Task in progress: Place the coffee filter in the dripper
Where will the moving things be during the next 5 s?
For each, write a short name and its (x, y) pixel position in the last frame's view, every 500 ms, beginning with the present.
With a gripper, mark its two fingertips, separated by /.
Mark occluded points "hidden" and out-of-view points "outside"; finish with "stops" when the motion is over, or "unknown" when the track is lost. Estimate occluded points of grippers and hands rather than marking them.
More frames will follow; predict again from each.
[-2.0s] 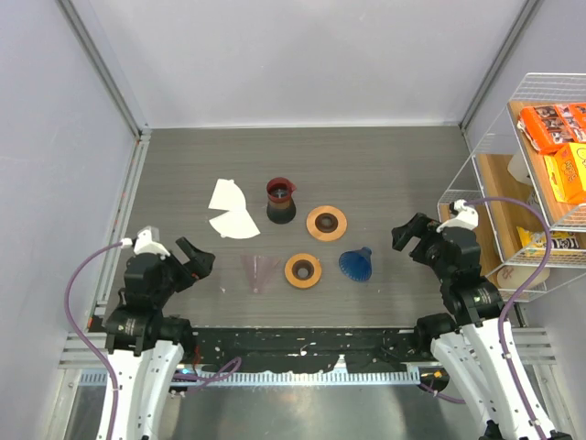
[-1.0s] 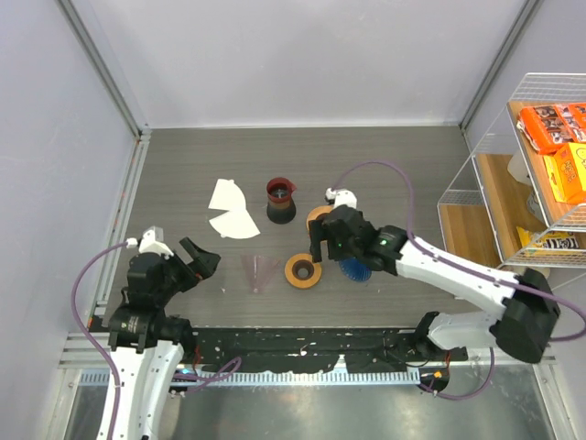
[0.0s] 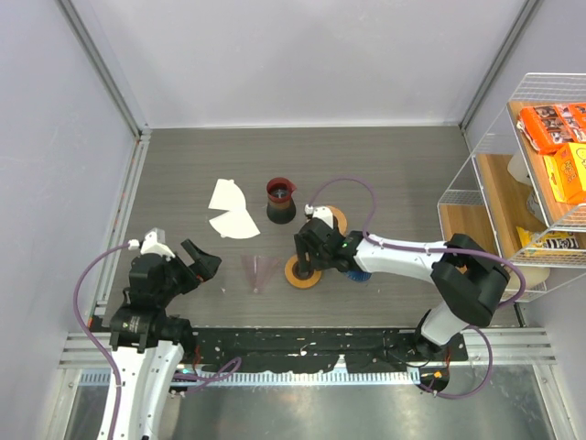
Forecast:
wooden dripper holder ring: (303, 270) (303, 270) (301, 268) (307, 254) (315, 241) (312, 238) (311, 243) (311, 242) (299, 215) (284, 174) (286, 177)
robot's left gripper: (195, 272)/(218, 258) (195, 272)/(219, 259) (195, 273)/(219, 259) (196, 273)/(220, 260) (229, 253)/(245, 250) (274, 238)/(290, 238) (292, 239)/(301, 239) (301, 234)/(302, 233) (278, 209)/(279, 209) (273, 165)/(274, 165) (275, 172)/(276, 171)
robot's right gripper: (302, 264)/(326, 258) (303, 267)/(324, 263) (307, 266)/(317, 264) (314, 246)/(326, 243) (323, 241)/(334, 235) (319, 236)/(330, 231) (318, 241)/(329, 236) (318, 239)/(334, 233) (348, 227)/(378, 220) (356, 236)/(387, 229) (362, 236)/(395, 228)

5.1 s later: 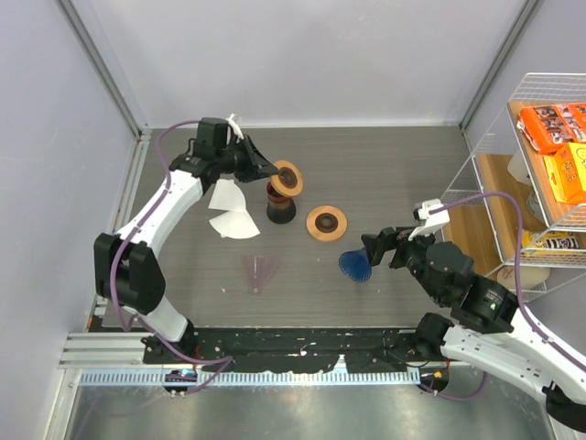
blue cone dripper: (356, 264) (356, 264) (356, 264) (356, 264) (356, 264) (356, 264) (355, 263) (351, 261) (347, 258) (325, 269) (322, 280)
robot's left gripper: (275, 171)/(276, 171) (272, 172)/(273, 171) (271, 178)/(275, 175) (262, 187)/(272, 182) (251, 187)/(275, 176) (223, 218)/(250, 210) (213, 253)/(239, 244) (209, 256)/(236, 247) (208, 258)/(234, 250) (243, 261)/(268, 263) (285, 252)/(312, 258)
robot's right gripper: (363, 236)/(396, 228) (364, 235)/(397, 228) (364, 235)/(397, 229) (365, 238)/(397, 233) (366, 241)/(399, 236) (358, 254)/(390, 246) (354, 270)/(385, 259) (357, 258)/(372, 253) (362, 254)/(365, 253) (338, 267)/(340, 267) (334, 278)/(335, 277)

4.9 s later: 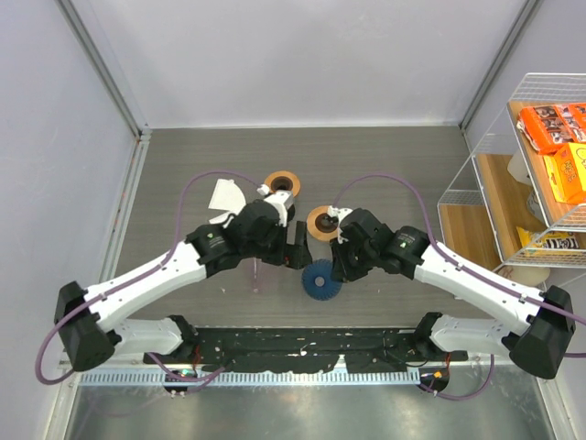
blue cone dripper: (322, 280) (321, 280) (318, 273) (313, 257) (291, 209) (281, 165) (286, 168) (285, 174) (282, 177) stops
robot's left gripper: (282, 252)/(310, 258) (304, 259)/(318, 263) (310, 265)/(314, 266) (302, 252)/(302, 252) (275, 206)/(276, 206) (270, 161)/(271, 160) (272, 168)/(274, 167) (274, 174)/(275, 174) (269, 178)/(270, 177) stops
robot's right gripper: (334, 278)/(336, 277) (333, 278)/(335, 277) (330, 272)/(332, 272) (326, 251)/(355, 242) (379, 228)/(409, 228) (378, 236)/(411, 236) (378, 237)/(411, 237) (388, 237)/(421, 238) (386, 236)/(420, 238) (352, 208)/(387, 209) (290, 166)/(313, 165)

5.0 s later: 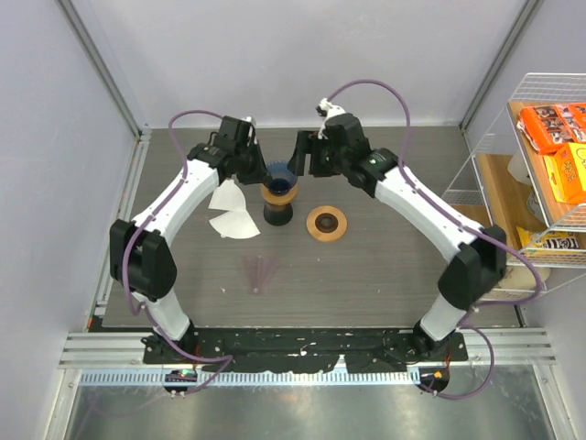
wooden dripper holder ring: (279, 189) (278, 190) (277, 190) (276, 190) (273, 191) (272, 196) (273, 199) stops
blue cone dripper: (279, 178) (278, 179) (277, 179) (276, 179) (273, 180) (271, 185) (272, 187) stops
robot's left gripper: (269, 180)/(270, 180) (268, 181)/(269, 181) (266, 183)/(267, 183) (263, 183)/(264, 183) (261, 183)/(262, 183) (258, 188)/(259, 188) (258, 191)/(262, 190) (250, 192)/(262, 189) (236, 177)/(268, 171) (192, 202)/(226, 193) (193, 230)/(222, 216)
robot's right gripper: (290, 166)/(314, 165) (288, 174)/(295, 174) (286, 177)/(287, 177) (286, 180)/(288, 180) (284, 182)/(286, 182) (282, 184)/(285, 184) (283, 186)/(289, 186) (284, 188)/(296, 187) (277, 174)/(308, 170) (334, 178)/(369, 177) (369, 225)/(401, 229)

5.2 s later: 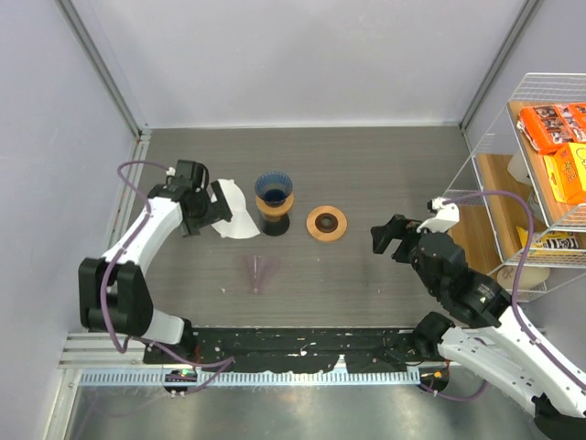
robot's left gripper: (200, 232)/(228, 219) (210, 232)/(236, 219) (215, 229)/(235, 220) (218, 233)/(237, 222) (223, 241)/(240, 229) (225, 239)/(239, 230) (229, 234)/(235, 230) (231, 229)/(231, 229) (216, 221)/(236, 209) (223, 223)/(240, 212) (229, 222)/(234, 219)
robot's right gripper: (373, 229)/(405, 233) (373, 238)/(404, 243) (374, 238)/(405, 244) (377, 237)/(410, 243) (389, 234)/(422, 239) (392, 234)/(426, 240) (396, 235)/(430, 241) (398, 235)/(432, 242) (398, 235)/(432, 241) (405, 228)/(440, 236) (412, 226)/(446, 236)

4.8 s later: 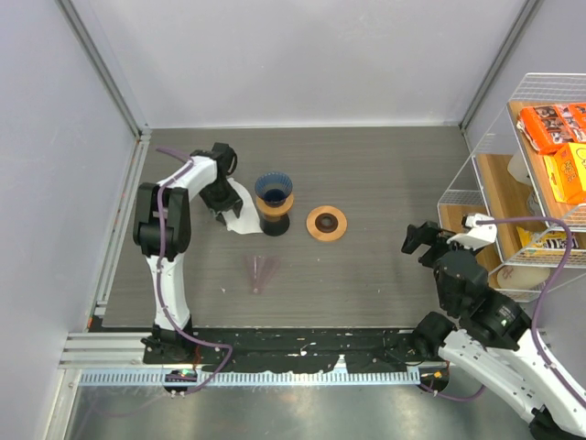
white paper coffee filter: (241, 219) (243, 225) (225, 220) (287, 247) (301, 247) (305, 245) (317, 216) (320, 202) (321, 200) (322, 197) (314, 209)
robot's left gripper: (226, 223)/(237, 216) (230, 222)/(231, 222) (218, 211)/(218, 210) (273, 238)/(275, 239) (291, 240)/(292, 241) (291, 232)/(293, 233) (267, 222)/(287, 225) (287, 201)/(311, 188) (307, 202)/(324, 192) (324, 202)/(325, 201) (317, 206)/(317, 206)
robot's right gripper: (411, 226)/(445, 236) (411, 229)/(445, 238) (382, 238)/(413, 235) (329, 257)/(345, 237) (312, 255)/(321, 236) (306, 244)/(308, 240) (323, 216)/(324, 215) (325, 205)/(326, 204) (324, 208)/(325, 208) (322, 212)/(324, 210) (329, 243)/(359, 218)

